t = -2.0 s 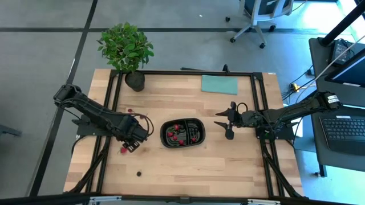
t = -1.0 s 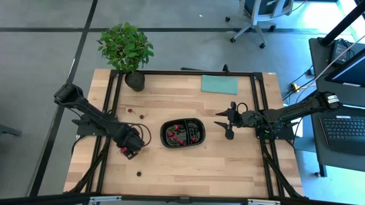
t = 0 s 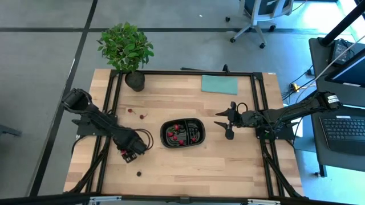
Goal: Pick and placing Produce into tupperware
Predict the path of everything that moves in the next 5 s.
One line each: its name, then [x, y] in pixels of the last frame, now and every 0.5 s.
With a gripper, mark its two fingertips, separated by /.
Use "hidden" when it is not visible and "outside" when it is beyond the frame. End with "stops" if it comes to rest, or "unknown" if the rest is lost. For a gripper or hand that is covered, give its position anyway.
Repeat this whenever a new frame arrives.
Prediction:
red strawberry: [123, 150] hidden hidden [171, 134] [177, 133] hidden hidden hidden hidden [168, 132] [168, 132]
robot's left gripper: [120, 146]/[124, 155] [121, 148]/[124, 153] [129, 147]/[130, 151] [162, 133]/[162, 138] [179, 128]/[178, 134] [178, 129]/[178, 134] [175, 129]/[175, 134] [174, 131]/[174, 137] [171, 129]/[171, 139] [151, 143]/[152, 153] [146, 161]/[146, 172]

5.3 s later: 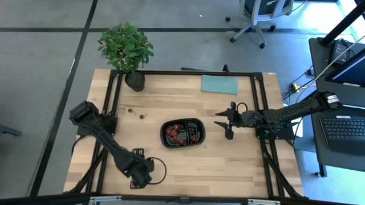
robot's left gripper: [143, 165]/[142, 175] [140, 166]/[139, 176] [139, 166]/[139, 176] [140, 167]/[140, 172] [146, 162]/[146, 165] [167, 140]/[167, 144] [178, 130]/[177, 134] [178, 130]/[177, 133] [177, 129]/[177, 134] [168, 125]/[167, 132] [157, 112]/[158, 120]

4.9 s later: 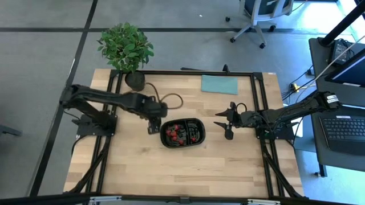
red cherry with stem: [141, 117] [141, 117] hidden hidden hidden hidden hidden hidden hidden [182, 122] [191, 122]
robot's left gripper: [158, 114]/[159, 122] [145, 104]/[148, 111] [136, 105]/[141, 111] [140, 112]/[144, 117] [141, 113]/[145, 118] [141, 115]/[145, 120] [141, 115]/[145, 119] [142, 116]/[144, 118] [147, 116]/[148, 118] [172, 117]/[172, 119] [192, 121]/[192, 123]

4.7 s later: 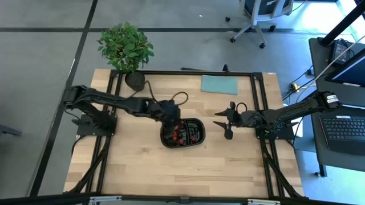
red cherry with stem: [182, 122] [197, 121] [200, 120] [199, 120] [199, 120] [199, 120] [199, 120] [199, 121] [198, 124] [195, 128] [191, 130]
robot's left gripper: [182, 121]/[182, 123] [197, 120]/[197, 123] [200, 119]/[200, 122] [200, 119]/[200, 122] [200, 119]/[200, 123] [200, 117]/[200, 120] [200, 117]/[200, 120] [198, 119]/[198, 124] [184, 121]/[184, 129] [167, 124]/[167, 131] [154, 122]/[155, 129]
robot's right gripper: [213, 122]/[215, 115] [212, 123]/[212, 116] [208, 126]/[208, 118] [201, 126]/[201, 118] [201, 124]/[201, 118] [201, 122]/[201, 120] [201, 121]/[201, 121] [201, 121]/[201, 121] [200, 124]/[200, 124] [196, 128]/[196, 128] [192, 130]/[192, 129]

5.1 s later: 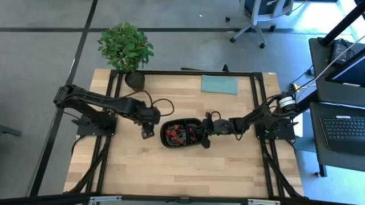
robot's left gripper: [150, 120]/[152, 127] [139, 112]/[142, 119] [131, 108]/[135, 114] [130, 109]/[135, 114] [128, 107]/[133, 112] [128, 109]/[133, 114] [129, 110]/[133, 113] [130, 111]/[132, 113] [142, 109]/[143, 110] [176, 109]/[176, 110] [183, 113]/[184, 115]
robot's right gripper: [192, 130]/[192, 130] [192, 132]/[193, 128] [193, 133]/[193, 127] [198, 129]/[198, 122] [198, 129]/[198, 122] [198, 129]/[199, 122] [198, 129]/[199, 122] [198, 130]/[199, 122] [198, 130]/[199, 122] [197, 129]/[197, 121] [191, 128]/[191, 119]

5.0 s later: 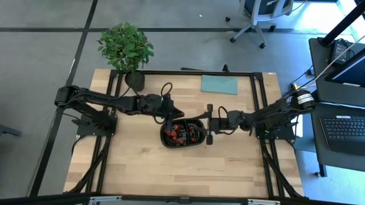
red cherry with stem: hidden hidden hidden hidden hidden [182, 119] [182, 120] [188, 122] [190, 124] stops
robot's left gripper: [183, 113]/[184, 115] [184, 115]/[184, 117] [183, 116]/[184, 118] [183, 117]/[183, 119] [183, 119]/[183, 121] [183, 119]/[183, 121] [183, 118]/[183, 123] [171, 117]/[172, 124] [159, 112]/[161, 119] [158, 112]/[161, 120] [150, 104]/[152, 112]
robot's right gripper: [191, 128]/[191, 119] [178, 126]/[178, 118] [178, 123]/[179, 118] [180, 124]/[181, 119] [180, 124]/[181, 120] [180, 122]/[181, 122] [181, 121]/[181, 121] [186, 121]/[186, 121] [192, 128]/[192, 128] [192, 128]/[192, 126] [210, 117]/[210, 114]

